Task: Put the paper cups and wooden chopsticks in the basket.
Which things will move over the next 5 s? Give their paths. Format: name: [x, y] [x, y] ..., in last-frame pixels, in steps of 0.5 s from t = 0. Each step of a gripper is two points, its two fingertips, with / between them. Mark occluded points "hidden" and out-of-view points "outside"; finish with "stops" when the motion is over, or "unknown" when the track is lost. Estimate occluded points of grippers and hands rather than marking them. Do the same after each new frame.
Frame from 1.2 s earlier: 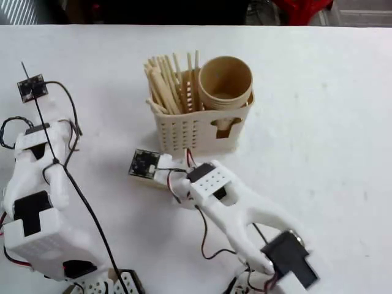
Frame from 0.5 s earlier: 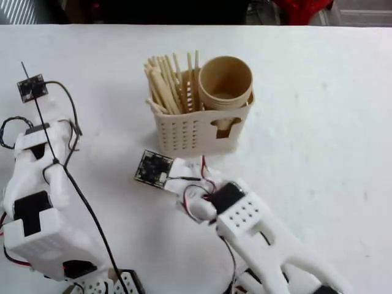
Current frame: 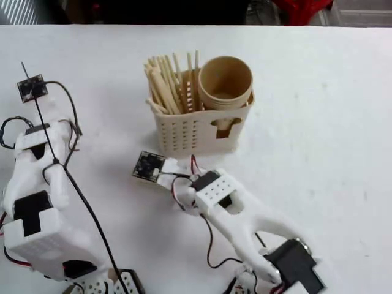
wooden chopstick: hidden hidden hidden [187, 144] [159, 56] [169, 38] [179, 67] [187, 91] stops
right gripper: [175, 190]/[182, 178] [177, 187]/[181, 180] [183, 177]/[186, 172] [180, 143]/[185, 139] [156, 56]/[163, 52] [162, 40]/[170, 37] [162, 116]/[170, 108] [162, 178]/[169, 166] [160, 183]/[165, 171] [157, 187]/[161, 177] [147, 140]/[151, 132]

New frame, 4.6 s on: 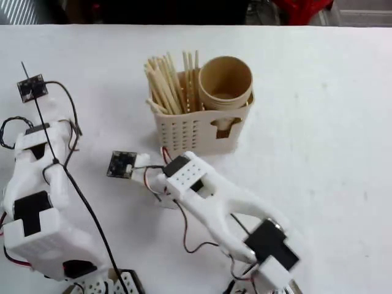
wooden chopstick: hidden hidden [137, 51] [145, 60] [159, 75] [172, 91] stops
left gripper: [54, 132]/[62, 130] [54, 132]/[62, 130] [54, 132]/[62, 130] [54, 132]/[63, 130] [55, 132]/[63, 130] [55, 132]/[64, 130] [56, 128]/[65, 126] [58, 121]/[66, 119] [43, 123]/[52, 121] [54, 151]/[62, 149] [72, 185]/[79, 184]
right gripper: [156, 187]/[160, 178] [144, 129]/[149, 120] [133, 70]/[139, 63] [132, 44]/[141, 36] [139, 41]/[152, 29] [146, 37]/[164, 23] [183, 101]/[189, 99] [224, 171]/[230, 170] [246, 171]/[252, 170] [252, 182]/[258, 182] [255, 197]/[260, 196]

